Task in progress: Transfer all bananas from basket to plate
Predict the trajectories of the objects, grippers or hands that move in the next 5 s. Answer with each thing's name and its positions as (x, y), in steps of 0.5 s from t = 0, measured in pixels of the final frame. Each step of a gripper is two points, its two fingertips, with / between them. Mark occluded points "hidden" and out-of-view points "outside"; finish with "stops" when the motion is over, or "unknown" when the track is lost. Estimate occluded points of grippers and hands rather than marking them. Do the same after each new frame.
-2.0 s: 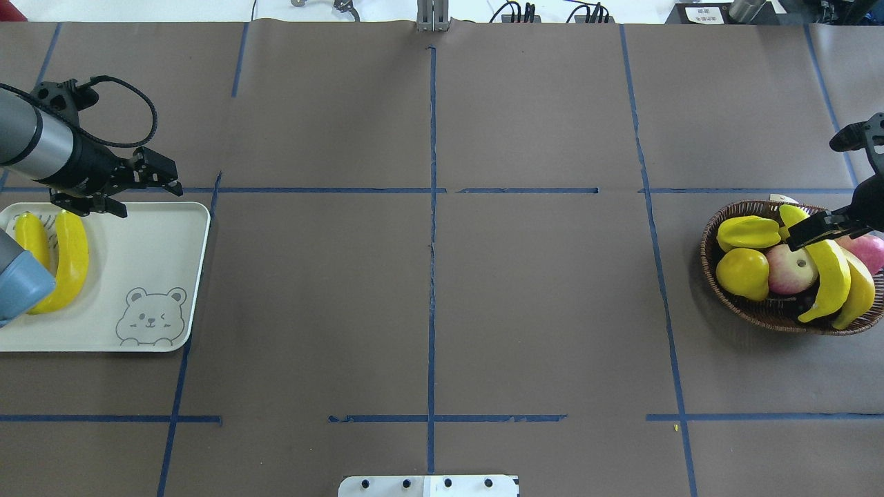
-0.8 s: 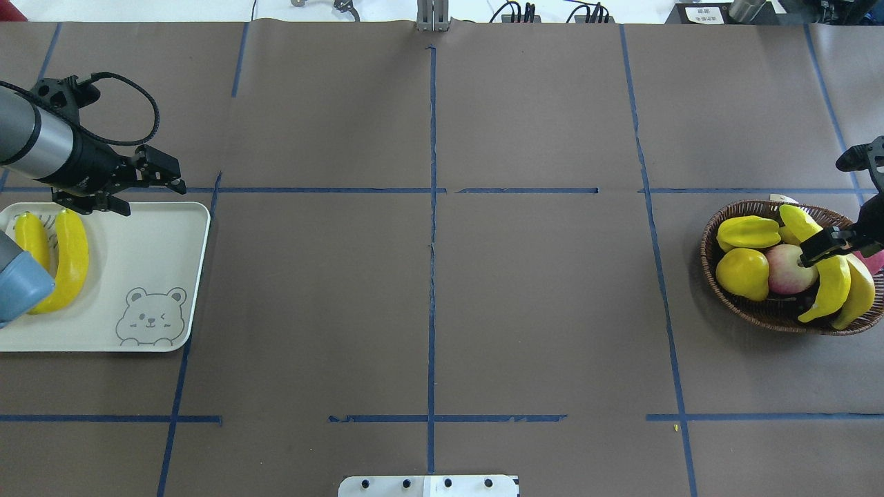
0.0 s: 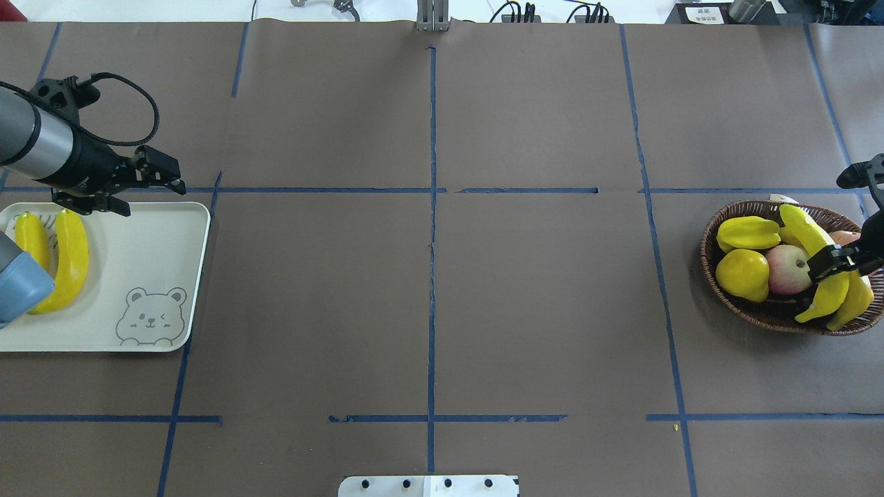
bright yellow banana: (822, 262) (819, 259) (818, 258) (825, 258) (789, 237) (727, 205) (609, 215) (525, 235) (483, 242) (467, 250) (460, 254)
robot's left gripper: (131, 209)/(183, 190) (131, 209)/(183, 190) (132, 210)/(183, 190) (131, 210)/(183, 190) (132, 210)/(183, 191) (160, 196)/(211, 177) (237, 179)/(287, 153) (312, 187)/(355, 152) (379, 210)/(418, 169) (418, 213)/(458, 172) (436, 236)/(477, 197)
robot's right gripper: (811, 278)/(858, 270) (812, 277)/(846, 271) (814, 275)/(840, 270) (819, 273)/(843, 268) (835, 269)/(861, 263) (753, 217)/(778, 210) (597, 237)/(623, 231) (521, 261)/(549, 255) (479, 270)/(508, 264) (458, 281)/(486, 274) (453, 282)/(482, 275)

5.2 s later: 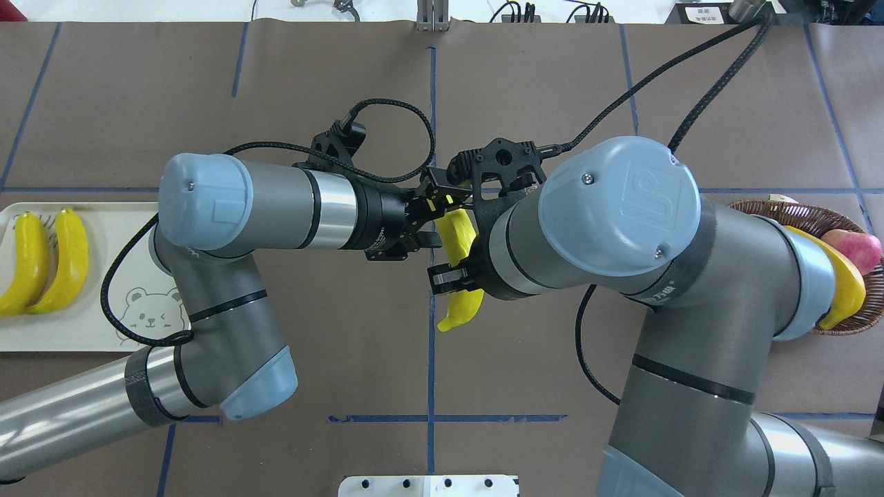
bright yellow banana: (460, 254) (460, 255) (452, 251) (387, 240) (283, 237) (167, 239) (121, 247) (110, 257) (107, 261) (104, 265) (102, 266)
robot's left gripper: (438, 239)/(479, 201) (455, 230)/(471, 216) (449, 226)/(466, 211) (390, 207)/(408, 193) (272, 215)/(293, 206) (168, 214)/(191, 210) (123, 222)/(146, 218) (110, 232)/(133, 228) (95, 244)/(119, 240) (88, 237)/(142, 227) (91, 216)/(147, 202)
robot's right gripper: (453, 282)/(482, 275) (453, 282)/(482, 275) (442, 284)/(507, 268) (471, 290)/(540, 272) (509, 299)/(577, 282) (525, 298)/(593, 283) (527, 293)/(594, 278) (527, 291)/(594, 276) (524, 290)/(591, 275) (527, 286)/(594, 272) (559, 273)/(626, 261)

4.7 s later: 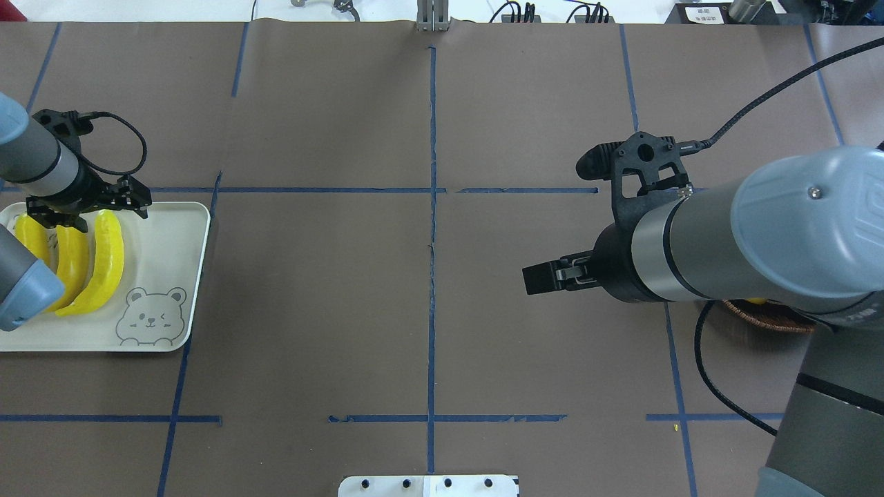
darker yellow banana: hidden (834, 273) (834, 273) (834, 273) (834, 273) (834, 273) (834, 273) (834, 273) (834, 273) (833, 268) (851, 229)
robot's left gripper: (88, 227)/(144, 214) (98, 209)/(155, 194) (109, 207)/(165, 191) (119, 204)/(174, 186) (120, 204)/(176, 186) (122, 203)/(178, 185) (125, 200)/(181, 183) (127, 202)/(182, 185) (127, 203)/(183, 185) (128, 204)/(183, 186) (132, 208)/(187, 191)
robot's right gripper: (536, 280)/(603, 266) (599, 269)/(666, 258) (708, 250)/(776, 234) (801, 231)/(861, 211) (834, 242)/(881, 227) (849, 260)/outside (854, 278)/outside (838, 288)/(882, 279) (828, 300)/(871, 290) (831, 295)/(851, 289) (858, 260)/(877, 255)

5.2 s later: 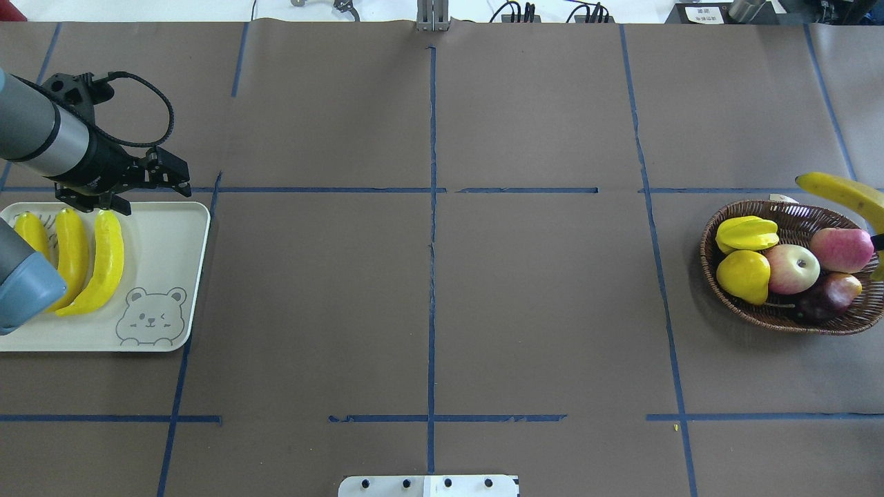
darker yellow banana: (859, 214) (779, 161) (615, 161) (504, 180) (458, 188) (450, 196) (443, 201) (440, 206) (438, 212) (425, 216) (366, 219)
robot's left gripper: (133, 208)/(188, 192) (155, 199)/(210, 184) (227, 199)/(280, 178) (291, 185)/(335, 151) (351, 189)/(387, 146) (387, 178)/(419, 130) (409, 187)/(440, 140) (417, 194)/(448, 149) (431, 189)/(445, 172) (428, 189)/(441, 175) (363, 195)/(377, 183)
robot's right gripper: (871, 243)/outside (792, 187)/(810, 183) (605, 189)/(625, 187) (491, 211)/(514, 208) (451, 223)/(475, 219) (443, 233)/(467, 228) (435, 234)/(460, 230) (431, 237)/(455, 233) (430, 239)/(454, 235) (420, 240)/(471, 231) (437, 240)/(497, 230)

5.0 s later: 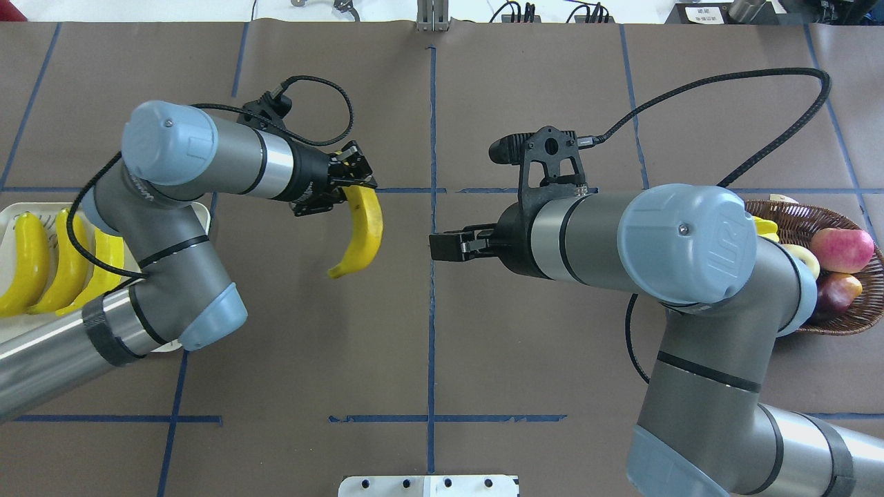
darker yellow banana: (360, 220) (231, 237) (151, 261) stops
robot's left gripper: (356, 195)/(370, 183) (231, 216)/(248, 209) (158, 240)/(177, 234) (127, 242)/(174, 229) (77, 202)/(133, 189) outside/(3, 159) outside outside outside outside outside
robot's right gripper: (438, 240)/(499, 230) (457, 236)/(517, 227) (459, 234)/(519, 225) (469, 229)/(529, 220) (565, 193)/(623, 183) (725, 159)/(777, 141) outside outside outside stops

